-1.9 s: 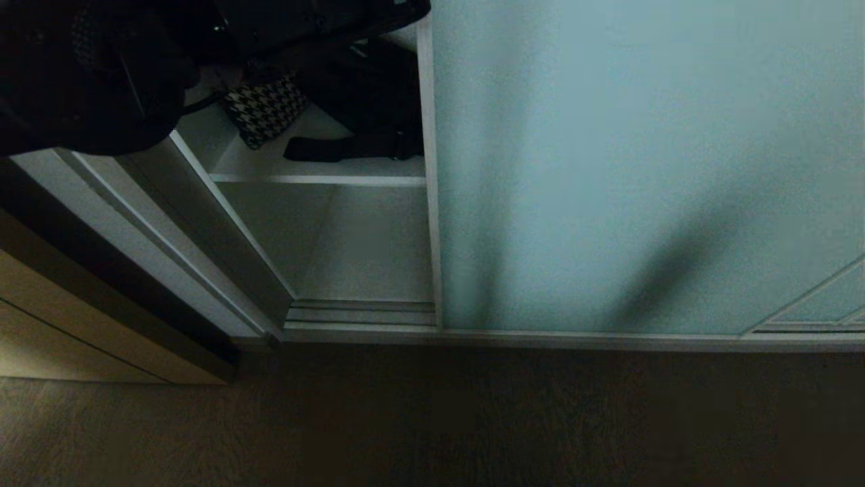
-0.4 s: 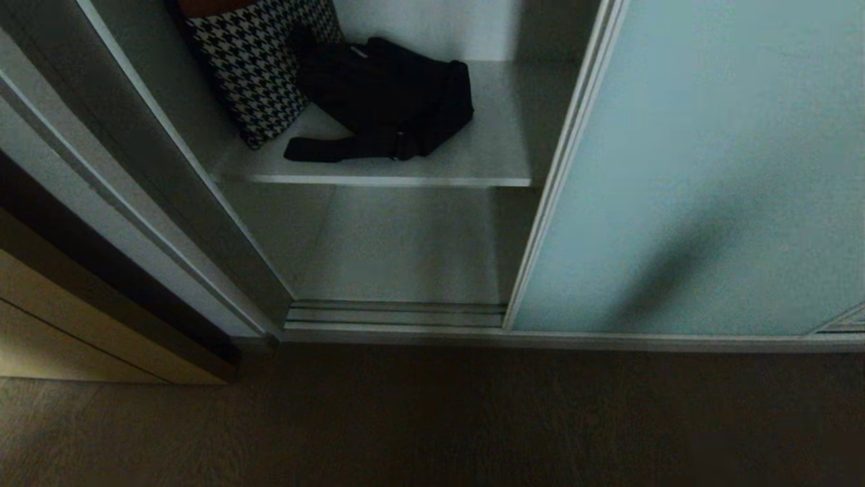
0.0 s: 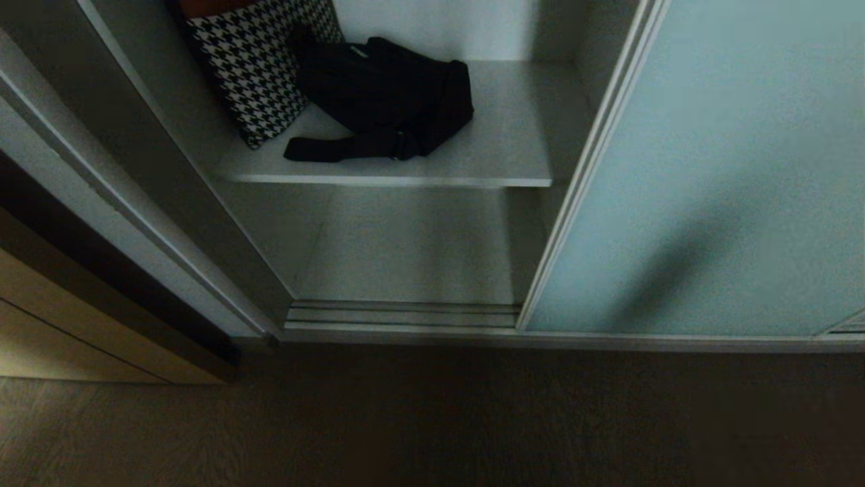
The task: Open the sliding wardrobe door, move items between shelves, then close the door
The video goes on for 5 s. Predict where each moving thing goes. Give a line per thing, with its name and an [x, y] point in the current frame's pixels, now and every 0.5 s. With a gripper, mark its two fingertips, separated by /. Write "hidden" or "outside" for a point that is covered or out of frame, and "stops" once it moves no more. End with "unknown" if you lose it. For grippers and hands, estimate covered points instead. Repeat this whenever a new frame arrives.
light blue sliding wardrobe door: [726, 180] [740, 187] [750, 192] [755, 196] [757, 198] [757, 198] [757, 198] [757, 199] [762, 211] [769, 233] [769, 233]
black bag with strap: [384, 100] [384, 100] [384, 100] [384, 100] [384, 100] [384, 100] [384, 100] [384, 101] [383, 109] [381, 120] [381, 120]

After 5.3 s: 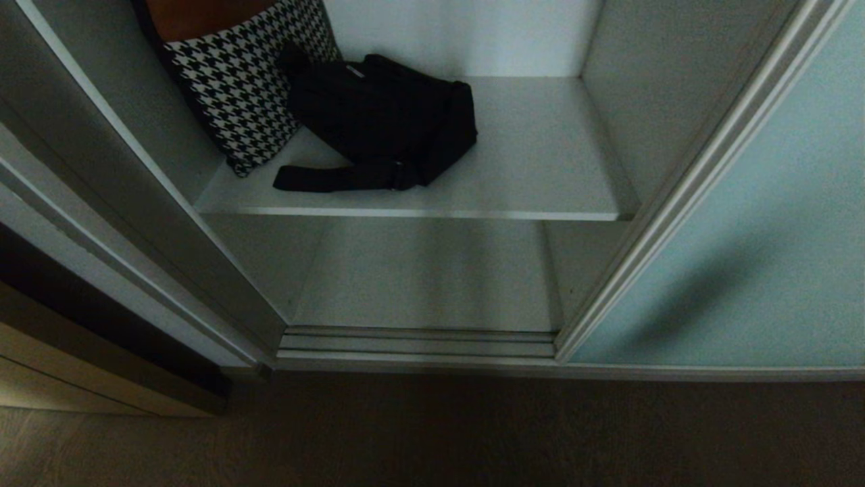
left gripper: outside outside [153, 149]/[146, 156] [234, 153]/[228, 159] [323, 174]/[319, 180] [354, 156]/[338, 174] [371, 159]/[343, 198] [377, 144]/[345, 191] [386, 135]/[354, 181] [398, 119]/[367, 169] [409, 128]/[376, 175]

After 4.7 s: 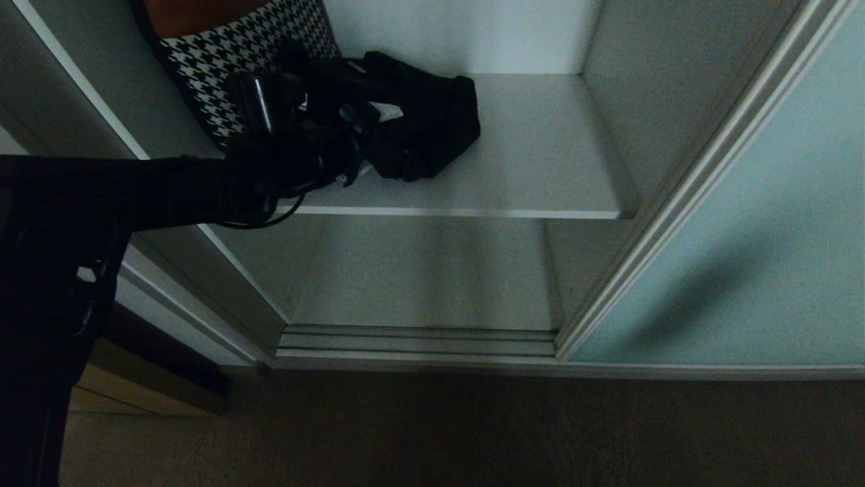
light blue sliding wardrobe door: [769, 233] [769, 233] [769, 233] [769, 233] [769, 233] [769, 246] [768, 268] stops
left gripper: [403, 112]/[372, 165] [411, 134]/[377, 178] [410, 131]/[377, 172] [406, 132]/[373, 167] [402, 130]/[370, 163] [400, 131]/[371, 164] [401, 132]/[371, 168] [403, 130]/[370, 168] [401, 136]/[376, 164] [397, 142]/[388, 153] [401, 120]/[393, 133]

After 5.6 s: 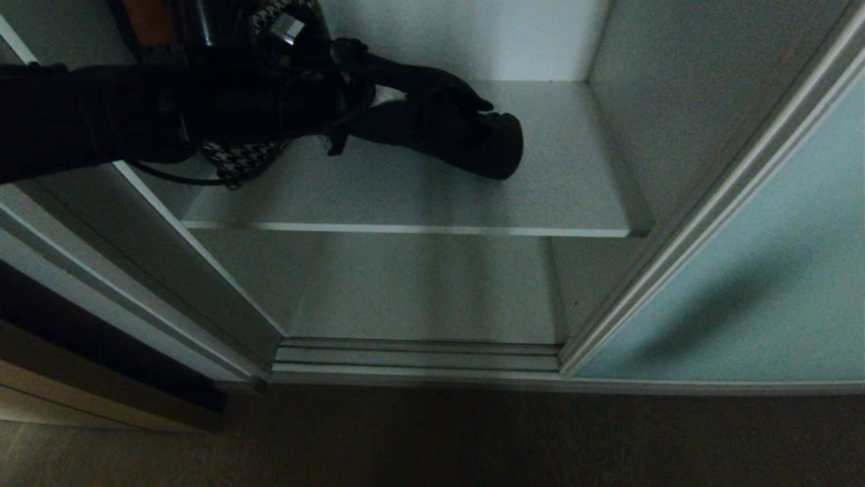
black bag with strap: [409, 114] [411, 131] [380, 150] [342, 173] [304, 197] [266, 222] [200, 318] [166, 399] [196, 440] [177, 433] [182, 444]
left gripper: [406, 95]/[399, 108] [390, 82]/[381, 96] [330, 61]/[320, 76] [255, 66]/[245, 82] [172, 91]/[164, 107] [89, 116]/[82, 131] outside outside outside outside outside

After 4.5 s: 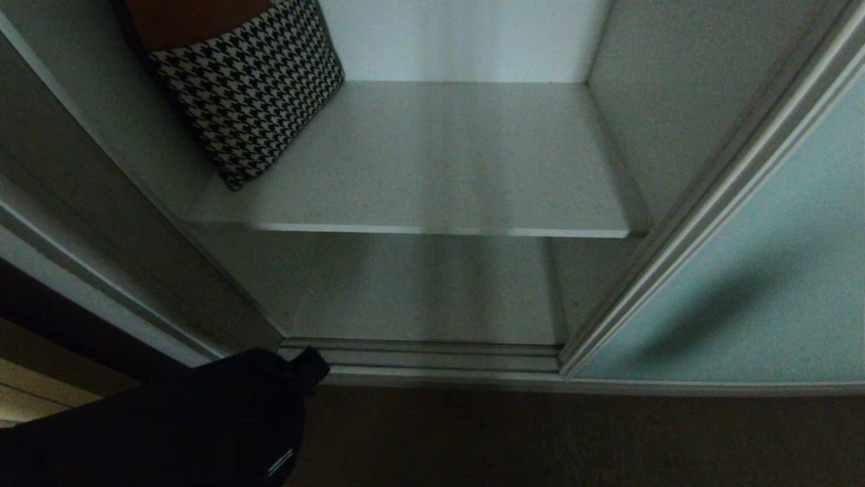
light blue sliding wardrobe door: [768, 268] [768, 268] [768, 268] [768, 268] [768, 268] [768, 268] [768, 268] [766, 242] [765, 217] stops
black bag with strap: [176, 433] [184, 442] [205, 424] [177, 442] [194, 450] [209, 457] [205, 449] [207, 452] [209, 455] [220, 453] [234, 452]

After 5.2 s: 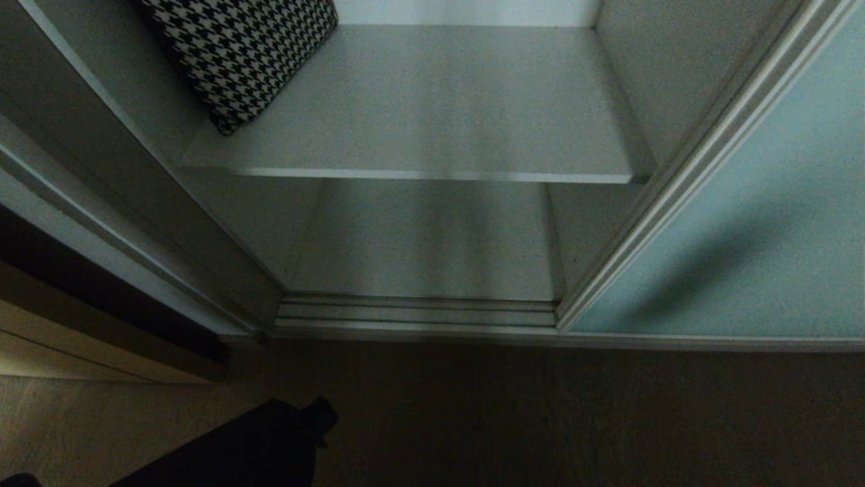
light blue sliding wardrobe door: [766, 223] [768, 236] [772, 239] [777, 236] [782, 233] stops
black bag with strap: [241, 453] [267, 460] [250, 456] [251, 436] [251, 416] [250, 407] [248, 406] [247, 404] [233, 398] [231, 390] [241, 370]
left gripper: outside outside outside outside outside outside outside [200, 364]/[205, 376] [243, 309]/[248, 321] [295, 264]/[300, 276] [311, 242]/[317, 254]

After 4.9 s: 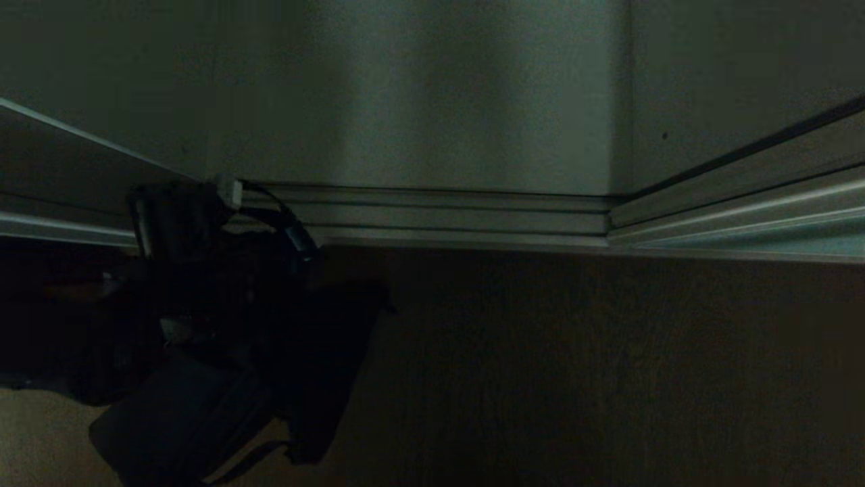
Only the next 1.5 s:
black bag with strap: [241, 381] [241, 338] [241, 294] [241, 265]
left gripper: [311, 253]/[316, 265] [313, 213]/[318, 225] [315, 173]/[320, 184] [316, 146]/[322, 157]

